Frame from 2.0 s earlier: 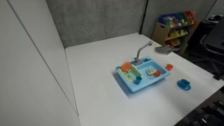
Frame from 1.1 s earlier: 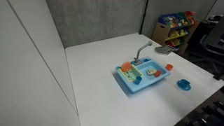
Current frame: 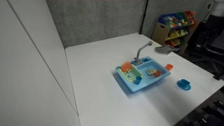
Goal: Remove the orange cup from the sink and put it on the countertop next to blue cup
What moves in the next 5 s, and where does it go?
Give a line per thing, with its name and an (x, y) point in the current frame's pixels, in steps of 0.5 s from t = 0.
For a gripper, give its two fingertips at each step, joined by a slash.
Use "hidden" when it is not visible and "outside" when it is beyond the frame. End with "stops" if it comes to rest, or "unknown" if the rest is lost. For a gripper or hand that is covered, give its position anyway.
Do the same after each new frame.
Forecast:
gripper: (209, 45)/(199, 50) (200, 49)/(191, 54) (197, 49)/(187, 54) (182, 53)/(173, 56) (172, 56)/(164, 58) (168, 62)/(160, 65) (166, 63)/(158, 66) (162, 65)/(154, 68) (161, 67)/(153, 70) (161, 69)/(154, 72) (161, 71)/(153, 73)

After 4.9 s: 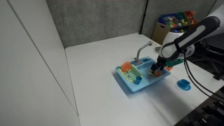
orange cup: (157, 73) (158, 73) (158, 73) (158, 73) (159, 69) (161, 66) (161, 65) (158, 66) (157, 66) stops
gripper: (161, 71)/(153, 73) (160, 71)/(153, 74) (161, 72)/(153, 75) (159, 74)/(155, 75) (161, 69)/(157, 70) (163, 64)/(160, 65) (163, 65)/(160, 66) (159, 66)/(156, 67) (157, 65)/(156, 67) (157, 67)/(157, 70) (157, 66)/(157, 70)

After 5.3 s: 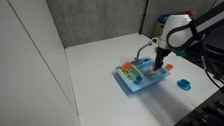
orange cup: (155, 68) (152, 69) (152, 72) (152, 73) (150, 73) (149, 74) (148, 75) (147, 76) (147, 77) stops
gripper: (156, 67)/(156, 70) (152, 68)/(153, 72) (152, 71)/(154, 75) (152, 72)/(154, 76) (150, 73)/(152, 77) (148, 72)/(150, 76) (147, 74)/(150, 78) (147, 75)/(149, 79) (146, 75)/(149, 79) (146, 76)/(148, 80) (144, 72)/(150, 81)

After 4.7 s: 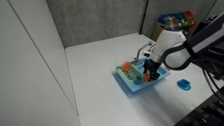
gripper: (145, 74)/(149, 81) (145, 71)/(150, 80) (147, 67)/(151, 76) (153, 67)/(155, 75) (161, 65)/(160, 72) (165, 64)/(162, 70) (165, 64)/(162, 70) (170, 63)/(165, 68) (184, 62)/(177, 66) (198, 56)/(189, 59) (214, 47)/(204, 49)

